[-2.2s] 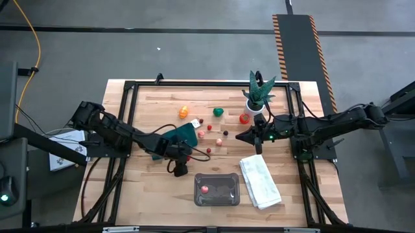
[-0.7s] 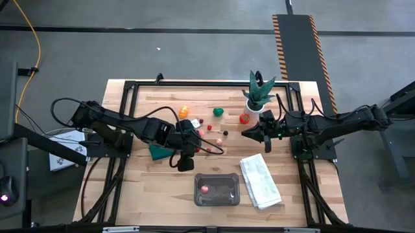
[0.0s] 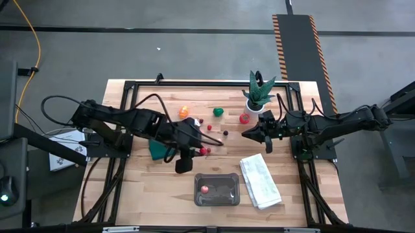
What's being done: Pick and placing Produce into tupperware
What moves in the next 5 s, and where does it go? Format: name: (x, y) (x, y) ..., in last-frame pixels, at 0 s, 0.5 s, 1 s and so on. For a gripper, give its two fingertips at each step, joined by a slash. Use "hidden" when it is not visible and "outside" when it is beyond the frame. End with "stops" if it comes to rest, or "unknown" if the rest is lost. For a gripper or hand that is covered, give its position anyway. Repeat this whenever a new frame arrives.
small red berry: (203, 151) (207, 157) (215, 170) (218, 172) (219, 176) (219, 180) (219, 184) hidden hidden hidden (219, 188)
robot's left gripper: (203, 149)/(203, 155) (209, 155)/(207, 161) (216, 168)/(215, 174) (218, 170)/(218, 175) (218, 176)/(217, 181) (217, 181)/(217, 186) (218, 182)/(218, 187) (216, 184)/(216, 188) (217, 183)/(218, 191) (217, 183)/(218, 191) (222, 171)/(223, 178)
robot's right gripper: (241, 135)/(241, 135) (241, 135)/(241, 135) (243, 135)/(243, 135) (246, 136)/(246, 136) (250, 136)/(250, 136) (253, 135)/(253, 135) (256, 136)/(256, 136) stops

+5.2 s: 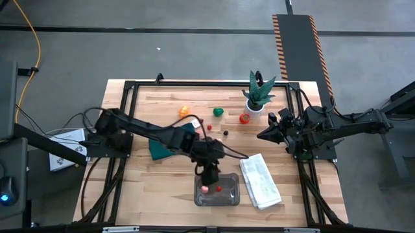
robot's left gripper: (218, 163)/(219, 170) (197, 138)/(199, 145) (175, 123)/(178, 130) (156, 114)/(159, 120) (162, 126)/(165, 132) (165, 132)/(167, 137) stops
robot's right gripper: (257, 137)/(257, 137) (248, 135)/(248, 135) (230, 134)/(230, 134) (219, 127)/(219, 127) (223, 128)/(223, 128) (224, 132)/(225, 131) (224, 130)/(228, 129) (223, 133)/(226, 131) stops

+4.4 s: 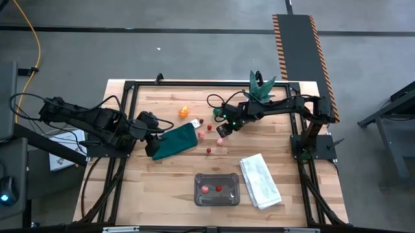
robot's right gripper: (225, 132)/(229, 129) (224, 135)/(229, 132) (223, 136)/(227, 134) (222, 136)/(227, 133) (223, 135)/(226, 133) (222, 135)/(225, 133) (216, 130)/(219, 128) (215, 125)/(217, 123) (211, 119)/(213, 117) (211, 114)/(214, 111) (216, 122)/(218, 118)

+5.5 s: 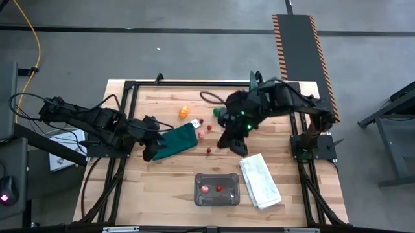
dark blackberry: (220, 145) (223, 164) (224, 173) hidden hidden hidden hidden hidden hidden hidden hidden
robot's right gripper: (221, 147)/(221, 142) (225, 170)/(224, 165) (227, 176)/(225, 170) (219, 178)/(219, 173) (211, 185)/(211, 180) (211, 187)/(211, 181) (213, 192)/(213, 187) (212, 193)/(212, 188) (214, 192)/(214, 187) (217, 188)/(216, 183) (218, 186)/(217, 180)

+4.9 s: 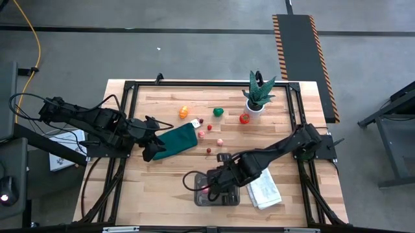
robot's left gripper: (165, 144)/(166, 150) (165, 144)/(166, 150) (165, 144)/(166, 150) (165, 144)/(166, 150) (165, 144)/(166, 150) (165, 144)/(166, 150) (165, 144)/(166, 150) (164, 146)/(165, 151) (163, 146)/(164, 151) (164, 143)/(165, 149) (167, 133)/(169, 138)
robot's right gripper: (219, 185)/(219, 180) (217, 187)/(216, 182) (219, 189)/(219, 184) (216, 186)/(216, 182) (214, 188)/(215, 183) (214, 188)/(214, 182) (211, 192)/(212, 186) (205, 180)/(205, 174) (205, 164)/(205, 158) (219, 124)/(223, 119) (218, 110)/(222, 105)

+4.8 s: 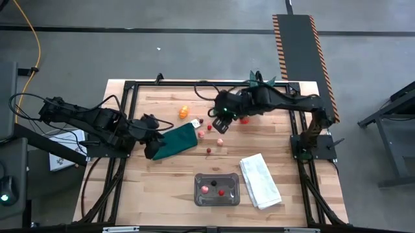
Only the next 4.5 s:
robot's left gripper: (165, 137)/(167, 143) (166, 131)/(169, 136) (166, 128)/(169, 133) stops
robot's right gripper: (219, 116)/(223, 111) (215, 105)/(218, 100) (221, 106)/(222, 100) (226, 100)/(224, 94) (220, 103)/(219, 97) (220, 107)/(219, 102) (220, 110)/(219, 105) (218, 107)/(218, 102) (217, 110)/(216, 103) (217, 112)/(216, 103)

